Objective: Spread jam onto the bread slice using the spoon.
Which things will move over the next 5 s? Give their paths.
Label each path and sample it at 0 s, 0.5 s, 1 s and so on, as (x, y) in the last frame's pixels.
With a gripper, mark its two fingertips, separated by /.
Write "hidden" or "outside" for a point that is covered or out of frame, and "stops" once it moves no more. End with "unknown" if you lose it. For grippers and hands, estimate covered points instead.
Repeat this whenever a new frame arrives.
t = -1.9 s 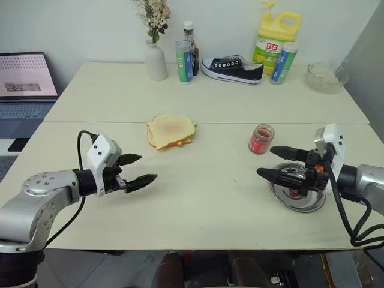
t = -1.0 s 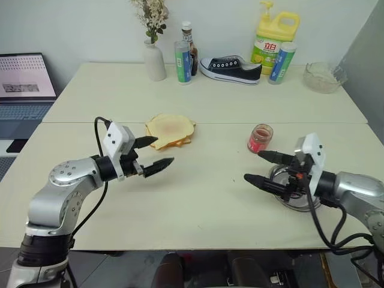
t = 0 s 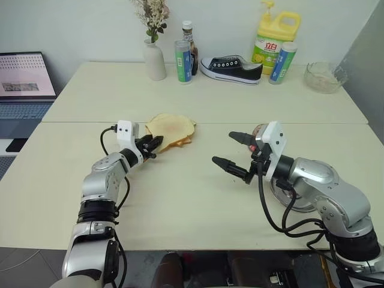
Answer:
white bread slice: (170, 130) (169, 119) (207, 163) (219, 177) (223, 179) (228, 178) stops
left gripper: (158, 142)/(163, 137) (156, 126)/(158, 121) (191, 166)/(193, 162) (203, 181)/(205, 178) (208, 184)/(210, 181) (211, 179)/(215, 180) (204, 172)/(213, 182) (208, 165)/(217, 189) (222, 163)/(228, 192) (225, 166)/(230, 196) (222, 164)/(228, 193)
right gripper: (229, 134)/(212, 158) (236, 131)/(218, 155) (249, 147)/(233, 171) (252, 159)/(237, 184) (252, 160)/(237, 185) (254, 161)/(238, 184) (262, 165)/(245, 186) (311, 182)/(289, 189) (334, 184)/(323, 178) (327, 177)/(322, 167) (326, 175)/(323, 167)

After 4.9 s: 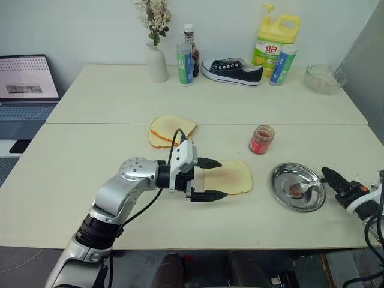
metal spoon: (313, 184) (314, 171) (297, 140) (280, 117) (271, 127) (270, 128) (273, 123) (275, 122) (272, 123) (271, 125) (275, 122)
left gripper: (222, 165)/(228, 194) (224, 160)/(230, 190) (218, 147)/(228, 173) (214, 136)/(226, 160) stops
right gripper: (325, 178)/(322, 169) (330, 166)/(327, 158) (308, 133)/(305, 126) (286, 108)/(283, 102) (274, 119)/(271, 113) (272, 122)/(269, 117) (277, 117)/(274, 111) (281, 116)/(278, 110) (276, 118)/(272, 112) (274, 121)/(270, 115) (283, 116)/(280, 109)

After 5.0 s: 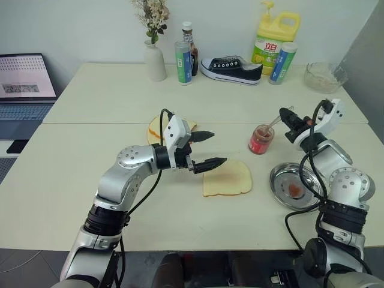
metal spoon: (275, 122) (277, 121) (281, 120) (280, 112) (246, 133) (227, 155) (230, 155) (229, 159) (238, 161) (237, 162) (228, 167)
left gripper: (215, 134)/(227, 158) (214, 134)/(227, 158) (215, 134)/(226, 159) (209, 138)/(219, 164) (192, 158)/(199, 186) (184, 169)/(191, 197) (186, 168)/(193, 196) (187, 168)/(195, 196) (190, 167)/(197, 196) (192, 167)/(199, 196) (193, 167)/(200, 196)
right gripper: (283, 116)/(280, 109) (288, 115)/(285, 109) (295, 114)/(293, 107) (298, 106)/(296, 98) (258, 123)/(255, 116) (231, 144)/(228, 137) (233, 144)/(231, 138) (235, 148)/(233, 142) (245, 151)/(242, 145) (244, 152)/(241, 146) (235, 156)/(232, 150)

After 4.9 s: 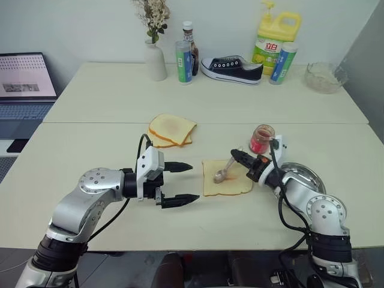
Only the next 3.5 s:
metal spoon: (227, 167) (232, 166) (238, 166) (251, 166) (288, 165) (317, 170) (322, 179) (319, 181)
left gripper: (193, 167)/(200, 196) (195, 167)/(201, 196) (196, 166)/(203, 195) (197, 165)/(204, 194) (220, 161)/(225, 192) (236, 159)/(240, 192) stops
right gripper: (234, 157)/(231, 151) (240, 156)/(237, 150) (246, 155)/(243, 149) (259, 155)/(256, 149) (301, 156)/(298, 149) (332, 163)/(330, 155) (335, 172)/(332, 163) (331, 172)/(326, 160)

